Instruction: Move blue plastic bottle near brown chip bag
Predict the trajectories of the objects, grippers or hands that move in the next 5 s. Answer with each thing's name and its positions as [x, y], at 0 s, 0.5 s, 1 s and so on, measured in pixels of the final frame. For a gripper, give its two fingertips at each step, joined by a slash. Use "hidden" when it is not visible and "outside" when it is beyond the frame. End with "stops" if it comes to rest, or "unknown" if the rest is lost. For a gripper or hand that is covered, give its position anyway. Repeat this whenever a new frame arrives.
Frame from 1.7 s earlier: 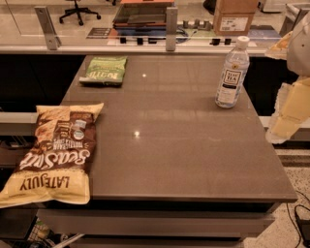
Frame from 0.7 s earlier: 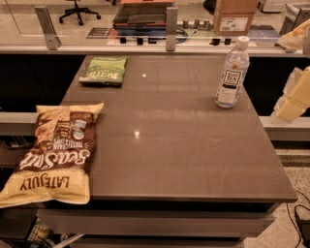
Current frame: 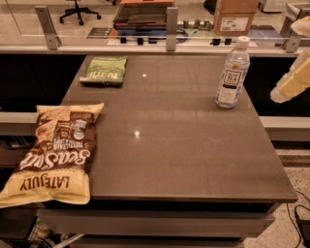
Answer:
clear plastic tea bottle: [232, 75] [232, 75] [232, 75] [232, 75] [232, 75] [232, 75] [231, 75] [228, 75] [225, 75] [222, 74] [218, 74]
robot gripper with yellow fingers: [275, 97]/[293, 27] [269, 90]/[290, 31] [264, 88]/[286, 39] [257, 87]/[279, 46] [244, 85]/[264, 49] [232, 83]/[250, 51] [226, 77]/[240, 55] [224, 73]/[234, 57] [221, 73]/[231, 57] [217, 73]/[227, 56] [213, 72]/[223, 56]

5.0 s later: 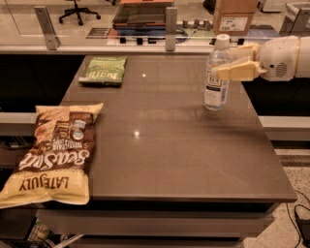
clear plastic tea bottle: [218, 74] [202, 73] [174, 69] [147, 64] [135, 66] [129, 72] [123, 77] [122, 87] [116, 95] [111, 100] [110, 100]
robot gripper with yellow fingers: [213, 72]/[223, 56] [196, 71]/[207, 55] [167, 66]/[180, 53] [136, 62]/[149, 48] [122, 65]/[135, 49] [116, 71]/[129, 54] [110, 77]/[123, 59] [108, 85]/[121, 68] [103, 93]/[116, 76] [98, 98]/[111, 81] [97, 97]/[110, 81]

